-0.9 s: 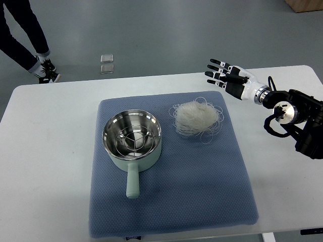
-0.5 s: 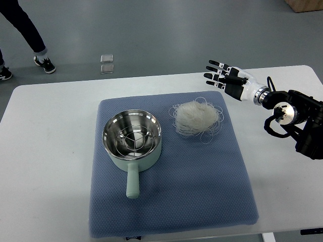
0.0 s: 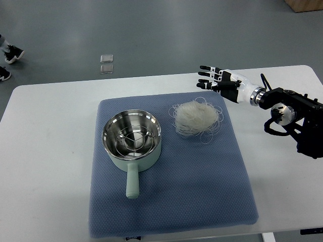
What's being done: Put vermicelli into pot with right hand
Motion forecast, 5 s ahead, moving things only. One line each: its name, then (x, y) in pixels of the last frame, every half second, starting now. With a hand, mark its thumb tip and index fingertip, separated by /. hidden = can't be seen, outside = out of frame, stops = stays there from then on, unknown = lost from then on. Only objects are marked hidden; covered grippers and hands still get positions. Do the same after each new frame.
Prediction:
white vermicelli bundle: (196, 118) (196, 118) (196, 118) (196, 118) (196, 118) (197, 118) (198, 119) (198, 112) (187, 87) (157, 77) (130, 106)
black and white robot hand: (211, 88)/(200, 67) (205, 101)/(190, 78) (198, 115)/(181, 88) (196, 124)/(176, 97) (199, 129)/(179, 103) (200, 128)/(183, 103) (196, 122)/(188, 105) (196, 113)/(189, 98) (184, 87)/(177, 71) (156, 76)/(144, 58) (127, 105)/(113, 87)

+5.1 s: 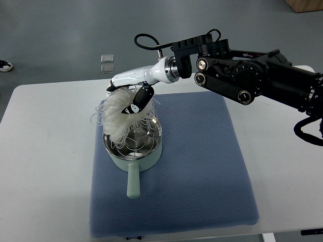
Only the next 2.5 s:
white vermicelli bundle: (125, 114) (130, 132) (131, 133) stops
black and white robot hand: (122, 112)/(107, 94) (132, 129)/(110, 116) (140, 118)/(120, 98) (148, 107)/(131, 79) (206, 78)/(192, 52) (217, 82)/(210, 63)

